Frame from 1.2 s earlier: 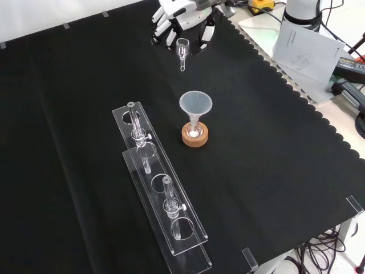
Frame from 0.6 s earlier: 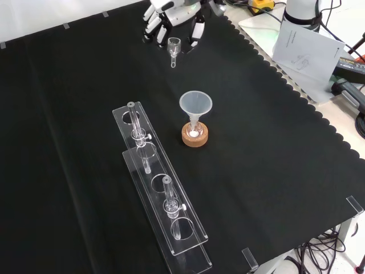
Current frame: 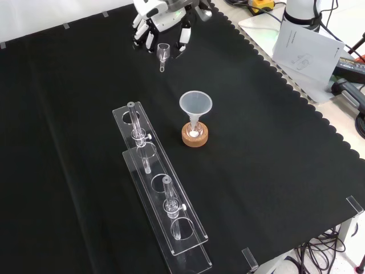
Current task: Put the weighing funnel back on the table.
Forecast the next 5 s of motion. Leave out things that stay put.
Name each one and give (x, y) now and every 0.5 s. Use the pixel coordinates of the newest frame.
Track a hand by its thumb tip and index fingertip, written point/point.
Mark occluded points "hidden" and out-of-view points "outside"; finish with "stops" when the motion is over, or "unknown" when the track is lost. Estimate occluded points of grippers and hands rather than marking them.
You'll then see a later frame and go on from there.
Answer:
glass weighing funnel: (163, 55) (152, 59) (144, 77) (140, 91) (140, 101) (140, 107) (139, 110) (139, 112) (138, 114) (138, 116) (138, 119)
five-fingered robot hand: (176, 55)/(151, 51) (164, 59)/(140, 56) (156, 77)/(132, 76) (152, 90)/(128, 90) (151, 100)/(128, 100) (151, 106)/(127, 107) (149, 109)/(126, 110) (149, 111)/(126, 112) (151, 110)/(124, 111) (153, 109)/(120, 110) (156, 107)/(116, 108)

